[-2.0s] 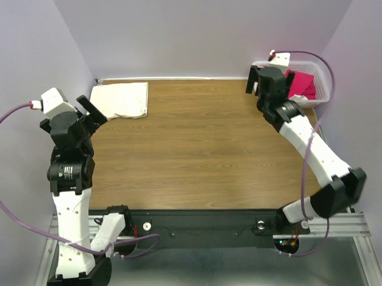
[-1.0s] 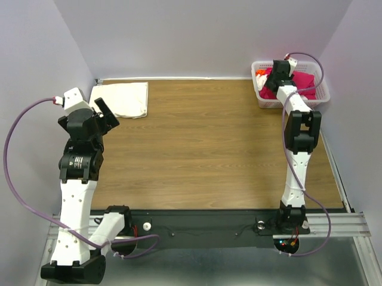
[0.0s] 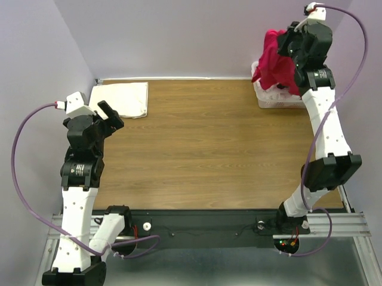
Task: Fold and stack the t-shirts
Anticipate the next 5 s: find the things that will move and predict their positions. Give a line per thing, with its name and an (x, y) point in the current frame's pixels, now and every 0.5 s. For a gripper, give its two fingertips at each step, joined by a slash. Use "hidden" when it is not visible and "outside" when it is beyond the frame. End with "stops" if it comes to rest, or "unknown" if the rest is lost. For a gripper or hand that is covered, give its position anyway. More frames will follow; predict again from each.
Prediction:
crimson t-shirt: (278, 64) (174, 98) (170, 117) (198, 141) (198, 141) (198, 141) (197, 139) (190, 130) (184, 125) (171, 133) (174, 135)
robot's left gripper: (94, 121)/(116, 111) (101, 119)/(122, 111) (107, 118)/(128, 111) (130, 135)/(148, 130) (158, 136)/(175, 133) (171, 132)/(182, 130) (172, 130)/(172, 130) (158, 95)/(158, 95) (125, 92)/(125, 92) (117, 105)/(117, 105) (121, 123)/(121, 123)
robot's right gripper: (276, 36)/(276, 36) (174, 66)/(174, 66) (210, 89)/(210, 89) (243, 120)/(254, 122) (229, 132)/(239, 132) (232, 140)/(242, 140) (228, 146)/(238, 146) (231, 161)/(234, 161) (246, 121)/(247, 121) (246, 127)/(256, 128) (218, 131)/(226, 133)

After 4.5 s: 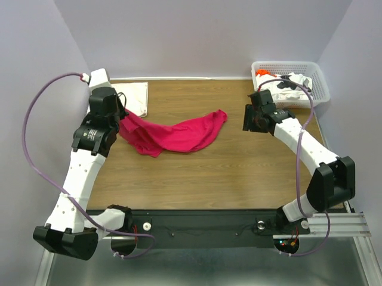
crimson t-shirt: (171, 133) (174, 135) (174, 136) (173, 136) (185, 136) (189, 142) stops
robot's left gripper: (117, 105)/(117, 105) (121, 123)/(121, 123) (124, 128)/(124, 128) (123, 128)/(123, 128) (124, 125)/(124, 125) (137, 126)/(137, 126) (136, 128)/(136, 128) stops
robot's right gripper: (246, 127)/(256, 128) (218, 131)/(226, 133) (206, 122)/(212, 124) (207, 127)/(207, 127) (227, 118)/(227, 118) (220, 130)/(225, 130) (208, 118)/(215, 119) (230, 146)/(236, 146) (237, 144)/(242, 145) (221, 136)/(229, 139) (197, 128)/(205, 131)

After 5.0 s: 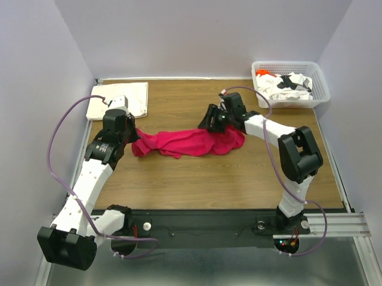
crimson t-shirt: (190, 142) (189, 142) (189, 142) (189, 142) (189, 142) (187, 139) (185, 100) (176, 66) (174, 83) (179, 91) (182, 52)
robot's left gripper: (135, 130)/(135, 130) (134, 130)/(134, 130) (134, 131)/(134, 131) (134, 131)/(134, 131) (134, 131)/(134, 131) (128, 123)/(128, 123) (103, 45)/(103, 45) (71, 21)/(71, 21) (53, 26)/(53, 26) (87, 20)/(87, 20) outside
robot's right gripper: (197, 128)/(205, 131) (190, 127)/(197, 128) (203, 137)/(208, 138) (201, 137)/(206, 138) (200, 138)/(202, 138) (217, 122)/(217, 122) (268, 54)/(268, 54) (286, 34)/(286, 34) (297, 31)/(297, 31) (280, 35)/(280, 35) (283, 17)/(283, 17)

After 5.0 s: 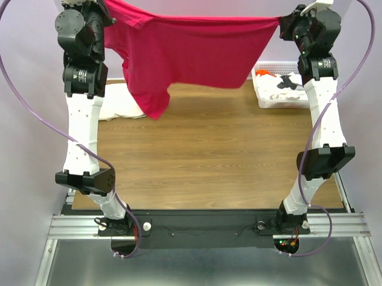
crimson t-shirt: (182, 52) (184, 85) (204, 128) (203, 131) (194, 111) (190, 79) (190, 115) (197, 130) (196, 130) (196, 129) (195, 127)
robot's left gripper: outside (119, 63)/(119, 63) (142, 137)/(142, 137) (140, 147)/(140, 147) (117, 82)/(117, 82) (99, 47)/(99, 47) (121, 125)/(121, 125) (130, 158)/(130, 158) (130, 156)/(130, 156) (129, 140)/(129, 140) (140, 132)/(141, 132)
robot's right gripper: (283, 17)/(283, 17) (277, 68)/(277, 68) (282, 133)/(282, 133) (275, 146)/(275, 146) (276, 88)/(276, 88) (281, 60)/(281, 60) (273, 117)/(273, 117) (271, 159)/(271, 159) (269, 149)/(269, 149) (263, 138)/(263, 138) (258, 135)/(260, 136)

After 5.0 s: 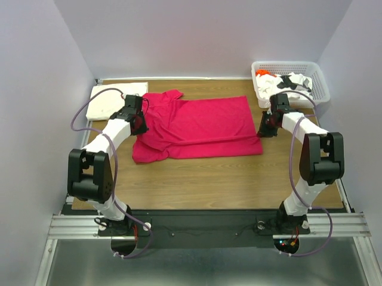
crimson t-shirt: (195, 127) (195, 127) (195, 127) (195, 127) (199, 127) (201, 127) (201, 127) (202, 130) (204, 135) stops
robot's left gripper: (140, 132)/(141, 131) (126, 147)/(140, 140) (131, 166)/(143, 155) (135, 163)/(139, 159) (127, 162)/(127, 162) (133, 167)/(144, 155) (146, 161)/(148, 159) (136, 162)/(136, 162) (127, 169)/(140, 160) (127, 153)/(142, 144) (130, 160)/(144, 152)
robot's right gripper: (258, 135)/(260, 136) (256, 138)/(266, 142) (252, 149)/(261, 156) (252, 149)/(257, 153) (263, 150)/(263, 150) (264, 151)/(264, 151) (264, 151)/(264, 151) (269, 154)/(269, 154) (271, 162)/(273, 164) (248, 140)/(253, 140) (176, 155)/(181, 150)

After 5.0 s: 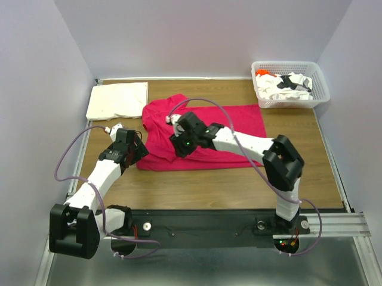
robot's left gripper: (130, 161)/(144, 152) (130, 162)/(144, 153) (131, 162)/(144, 154) (133, 162)/(147, 154) (145, 161)/(159, 154) (153, 157)/(156, 156) (143, 159)/(144, 159) (142, 158)/(142, 158) (134, 161)/(151, 154) (149, 157)/(161, 153) (155, 159)/(167, 155)
robot's right gripper: (176, 155)/(181, 150) (164, 156)/(170, 150) (175, 147)/(181, 142) (188, 132)/(195, 130) (193, 135)/(200, 132) (240, 148)/(246, 148) (265, 160)/(270, 163) (273, 160)/(278, 164) (261, 141)/(266, 143) (232, 147)/(234, 147) (218, 158)/(220, 157)

